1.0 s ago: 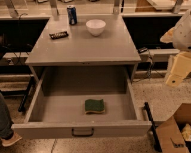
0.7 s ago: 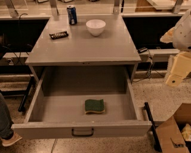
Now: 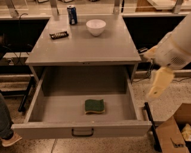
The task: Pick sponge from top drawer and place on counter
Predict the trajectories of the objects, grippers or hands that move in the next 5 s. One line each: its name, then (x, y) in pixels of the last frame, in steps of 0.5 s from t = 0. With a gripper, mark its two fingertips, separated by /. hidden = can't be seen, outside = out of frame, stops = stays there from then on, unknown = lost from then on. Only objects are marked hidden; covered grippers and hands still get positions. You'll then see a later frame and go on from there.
robot gripper: (149, 99)/(144, 56) (126, 113)/(124, 74) (113, 118)/(115, 81) (107, 115)/(108, 80) (100, 113)/(102, 80) (97, 113)/(99, 82) (93, 113)/(97, 83) (95, 115)/(99, 87) (96, 115)/(99, 92) (95, 114)/(98, 96) (95, 111)/(97, 97)

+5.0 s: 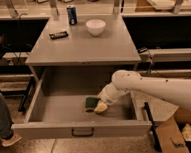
green and yellow sponge: (95, 105) (99, 95) (104, 81) (104, 77) (103, 66) (103, 52) (105, 43) (105, 40) (107, 39) (106, 41) (105, 44)
robot gripper: (95, 111)/(97, 97) (100, 102)/(101, 88) (106, 88)/(105, 73) (106, 84)/(105, 69) (105, 73)/(104, 58) (104, 59)/(105, 44) (106, 50)/(108, 36) (106, 47)/(110, 34) (107, 46)/(111, 33) (107, 49)/(115, 32) (108, 51)/(118, 32)

